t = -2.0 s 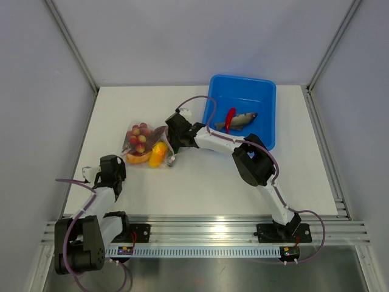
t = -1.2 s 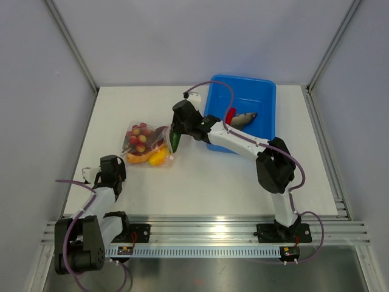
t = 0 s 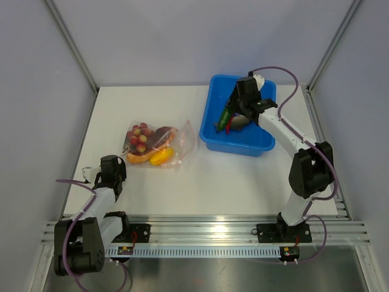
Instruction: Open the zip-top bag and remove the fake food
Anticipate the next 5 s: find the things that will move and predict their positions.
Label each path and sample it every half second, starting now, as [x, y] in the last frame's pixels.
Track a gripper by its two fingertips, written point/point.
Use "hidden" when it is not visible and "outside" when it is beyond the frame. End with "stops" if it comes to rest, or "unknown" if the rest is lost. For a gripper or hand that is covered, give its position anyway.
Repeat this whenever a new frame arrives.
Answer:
green toy cucumber: [225, 118] [224, 128] [214, 128] [214, 128] hidden hidden hidden [214, 128] stops
robot's left gripper: [123, 167]/[122, 164] [123, 167]/[123, 164] [123, 167]/[123, 164] [123, 167]/[123, 164] [123, 167]/[123, 163] [122, 167]/[121, 165] [121, 170]/[121, 166] [123, 172]/[121, 158] [123, 166]/[122, 153] [123, 159]/[123, 155] [122, 157]/[122, 157]
robot's right gripper: [228, 104]/[237, 108] [225, 115]/[234, 118] [223, 117]/[237, 122] [225, 112]/[243, 118] [209, 123]/[222, 126] [194, 139]/[203, 140] [188, 142]/[194, 142] [185, 145]/[191, 145] [182, 147]/[188, 147] [180, 148]/[186, 148] [176, 153]/[184, 152]

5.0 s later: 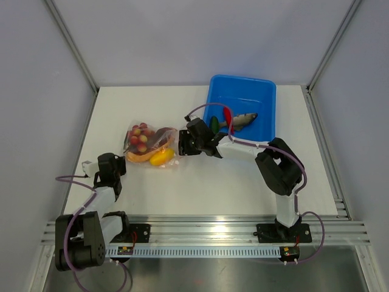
clear zip-top bag: [153, 145] [150, 145] [149, 145] [148, 145] [149, 145] [150, 145] [149, 145] [149, 146] [149, 148] [150, 151] [150, 154]
yellow toy mango: [162, 157] [160, 158] [161, 158] [159, 160] [160, 158] [160, 157] [160, 157] [160, 160] [160, 164] [158, 168] [155, 173]
brown toy steak with orange rim: [151, 145] [150, 146] [150, 146] [149, 145] [149, 145] [149, 145] [149, 146] [149, 146] [150, 148] [151, 152] [151, 155]
robot's right gripper: [177, 153]/[184, 152] [168, 153]/[182, 152] [162, 151]/[176, 152] [160, 152]/[171, 153] [165, 147]/[176, 147] [172, 144]/[182, 144] [166, 140]/[176, 140] [160, 149]/[171, 148] [162, 157]/[172, 153] [162, 167]/[171, 160] [162, 174]/[171, 163]

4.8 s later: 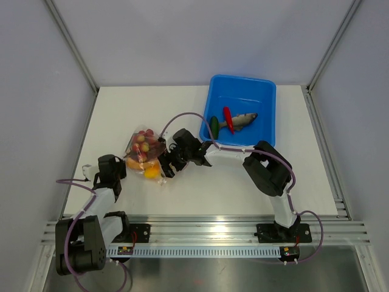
clear zip-top bag: [150, 154] [150, 155] [150, 155] [150, 155] [151, 155] [153, 154] [156, 154] [159, 153] stops
yellow toy mango: [155, 172] [154, 173] [153, 173] [156, 172] [162, 169] hidden [174, 151] [189, 137] [210, 132] [231, 127] [232, 127]
robot's right gripper: [162, 175]/[172, 165] [160, 176]/[167, 163] [159, 177]/[165, 165] [160, 177]/[166, 166] [168, 173]/[174, 162] [174, 164]/[182, 153] [177, 157]/[187, 146] [197, 141]/[209, 133] [220, 124]/[234, 122] [226, 128]/[239, 127] [226, 128]/[239, 128]

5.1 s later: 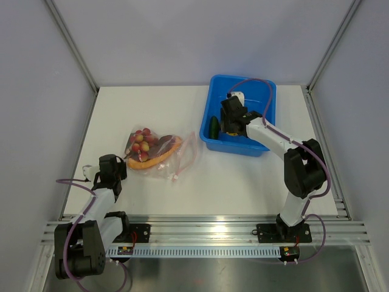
clear zip-top bag: [161, 154] [161, 154] [161, 154] [160, 154] [157, 153] [155, 153] [152, 153] [149, 153] [150, 153] stops
yellow toy mango: [232, 127] [231, 136] hidden hidden hidden [233, 136] stops
robot's right gripper: [226, 128]/[239, 128] [225, 126]/[242, 126] [223, 125]/[236, 125] [196, 143]/[204, 140] [185, 155]/[191, 152] [177, 158]/[185, 154] [171, 158]/[183, 154] [163, 155]/[177, 152] [162, 151]/[176, 149] [161, 151]/[172, 148] [160, 147]/[168, 145]

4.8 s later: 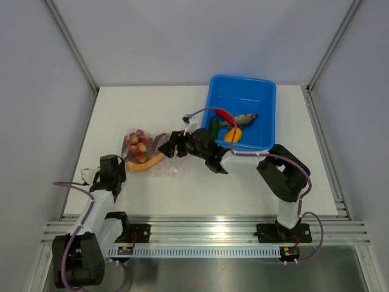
robot's left gripper: [121, 167]/[121, 167] [121, 167]/[121, 167] [121, 167]/[121, 167] [116, 162]/[116, 161] [115, 168]/[114, 153] [115, 166]/[118, 148] [119, 169]/[122, 155] [118, 168]/[119, 162] [117, 163]/[117, 163] [113, 158]/[113, 158] [106, 159]/[106, 158]
robot's right gripper: [159, 149]/[170, 146] [164, 147]/[165, 146] [173, 146]/[173, 146] [177, 148]/[177, 148] [177, 152]/[177, 152] [178, 152]/[178, 152] [179, 150]/[179, 150] [179, 150]/[179, 150] [179, 152]/[179, 152] [179, 153]/[179, 153] [184, 150]/[184, 150]

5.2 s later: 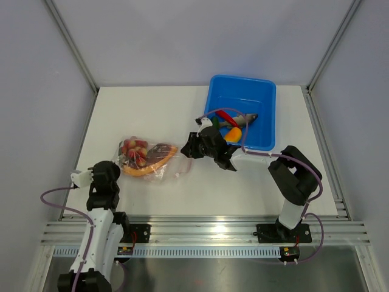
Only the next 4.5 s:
robot's left gripper: [110, 162]/[110, 162] [111, 172]/[109, 160] [103, 167]/[104, 147] [113, 155]/[120, 136] [125, 140]/[138, 123] [129, 141]/[141, 125] [134, 144]/[148, 129] [134, 141]/[149, 128] [137, 143]/[152, 131] [138, 143]/[152, 131]
robot's right gripper: [182, 151]/[186, 150] [182, 150]/[189, 150] [188, 154]/[193, 154] [188, 160]/[192, 160] [192, 163]/[196, 163] [186, 160]/[191, 160] [175, 157]/[183, 156] [167, 157]/[178, 155] [165, 152]/[176, 151] [164, 151]/[175, 151]

